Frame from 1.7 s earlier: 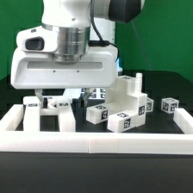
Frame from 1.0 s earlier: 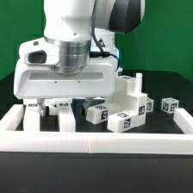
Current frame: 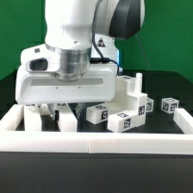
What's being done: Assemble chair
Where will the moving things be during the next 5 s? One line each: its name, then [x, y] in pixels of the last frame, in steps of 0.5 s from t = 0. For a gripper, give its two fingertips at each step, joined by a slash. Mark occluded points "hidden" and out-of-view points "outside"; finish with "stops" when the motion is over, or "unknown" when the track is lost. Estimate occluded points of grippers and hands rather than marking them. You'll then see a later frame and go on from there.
white chair backrest: [48, 112] [47, 100] [46, 88] [43, 89] [38, 85] [46, 80] [54, 72] [62, 61] [71, 52] [85, 47] [107, 47]
gripper: [57, 119]/[70, 119] [57, 119]/[70, 118] [56, 93]/[70, 92] [56, 93]/[69, 91] [56, 87]/[68, 84] [59, 83]/[73, 82] [60, 79]/[74, 80] [67, 65]/[80, 67] [70, 58]/[83, 60] [93, 47]/[107, 49] [100, 50]/[112, 52]

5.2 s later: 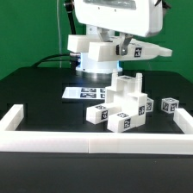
white chair backrest: [117, 48] [123, 49] [126, 52] [129, 55] [131, 58] [131, 61] [131, 62] [132, 63] [134, 64] [135, 64] [135, 63]
gripper: [108, 50]/[118, 53] [115, 52]/[124, 55] [123, 54]/[133, 57] [123, 56]/[133, 59] [122, 60]/[133, 61] [122, 63]/[132, 64] [122, 64]/[133, 65] [124, 65]/[134, 66] [125, 66]/[136, 67] [128, 65]/[138, 66] [128, 64]/[138, 66]

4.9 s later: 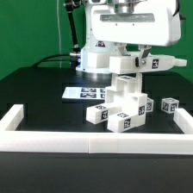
white chair backrest: [135, 62] [135, 65] [135, 65] [135, 65] [135, 65] [135, 65] [135, 66] [136, 66] [138, 66] [140, 65] [140, 65]
white chair seat with legs: [120, 104] [120, 104] [120, 104] [120, 104] [120, 104] [120, 104] [121, 104] [121, 104] [123, 104] [126, 104] [127, 105]
gripper: [128, 64]/[138, 66] [127, 67]/[138, 69] [128, 67]/[138, 69] [128, 67]/[139, 69] [128, 67]/[138, 69] [128, 67]/[138, 69] [128, 68]/[139, 70] [130, 68]/[140, 70] [131, 68]/[142, 70] [135, 68]/[147, 70] [136, 68]/[148, 69]

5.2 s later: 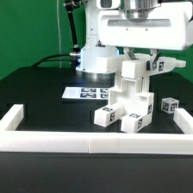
white chair backrest: [140, 65] [140, 65] [139, 65] [138, 66] [135, 70] [136, 77] [138, 82] stops
white chair seat with legs: [127, 105] [127, 105] [127, 105] [127, 105] [126, 104] [127, 100] [130, 96] stops
white cube nut with markers: [170, 105] [170, 105] [170, 105] [170, 105] [170, 105] [169, 107] [168, 109] stops
gripper: [136, 68]/[148, 69] [136, 68]/[148, 69] [136, 68]/[149, 69] [136, 69]/[149, 70] [135, 74]/[148, 76] [131, 76]/[151, 78] [127, 75]/[155, 79] [128, 72]/[156, 75] [133, 52]/[162, 52] [131, 57]/[159, 58] [129, 58]/[156, 59]

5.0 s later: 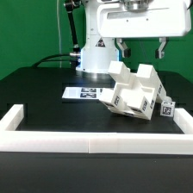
white chair backrest: [138, 82] [136, 82] [134, 82] [133, 81] stops
white chair seat with legs: [130, 96] [129, 99] [127, 101] [126, 103] stops
gripper: [129, 58]/[156, 59] [122, 66]/[149, 67] [115, 72]/[142, 75] [113, 79]/[141, 82] [113, 75]/[142, 77] [137, 56]/[166, 57] [162, 60]/[189, 63] [170, 63]/outside [176, 66]/outside [177, 74]/outside [175, 80]/outside

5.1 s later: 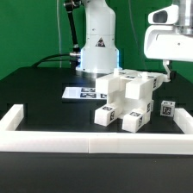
white chair backrest: [133, 82] [132, 82] [128, 81] [124, 81] [122, 81] [121, 81] [120, 81] [120, 81] [119, 80] [112, 80] [109, 80]
white chair seat with legs: [126, 104] [125, 104] [121, 103] [115, 102] [113, 102] [111, 101] [109, 101] [110, 101] [113, 101] [106, 101] [102, 100]
gripper: [175, 80]/outside [168, 87]/outside [158, 88]/[187, 92] [149, 88]/[178, 93] [159, 87]/[188, 91] [162, 86]/[191, 91] [162, 90]/[190, 95] [159, 90]/[186, 96] [152, 91]/[179, 96] [144, 91]/[171, 97] [137, 91]/[164, 97]

